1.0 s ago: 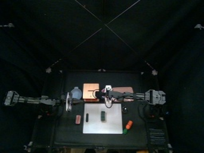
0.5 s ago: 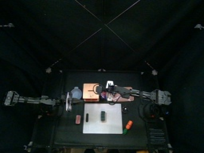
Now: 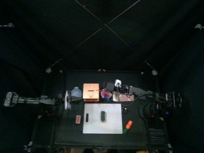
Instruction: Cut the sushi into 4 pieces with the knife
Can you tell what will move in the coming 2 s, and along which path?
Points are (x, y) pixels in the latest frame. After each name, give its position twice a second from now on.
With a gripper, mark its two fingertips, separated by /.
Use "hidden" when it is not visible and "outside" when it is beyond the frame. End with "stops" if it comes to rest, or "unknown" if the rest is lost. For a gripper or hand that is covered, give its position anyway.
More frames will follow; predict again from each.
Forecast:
red knife: (105, 92) (105, 100) (106, 102) stops
left gripper: (82, 98)/(82, 99) (83, 98)/(83, 99) (88, 98)/(87, 102) (93, 99)/(93, 105) (97, 100)/(97, 105)
right gripper: (107, 93)/(107, 91) (111, 101)/(111, 100) (112, 102)/(112, 101) (112, 103)/(112, 101) (111, 103)/(111, 102)

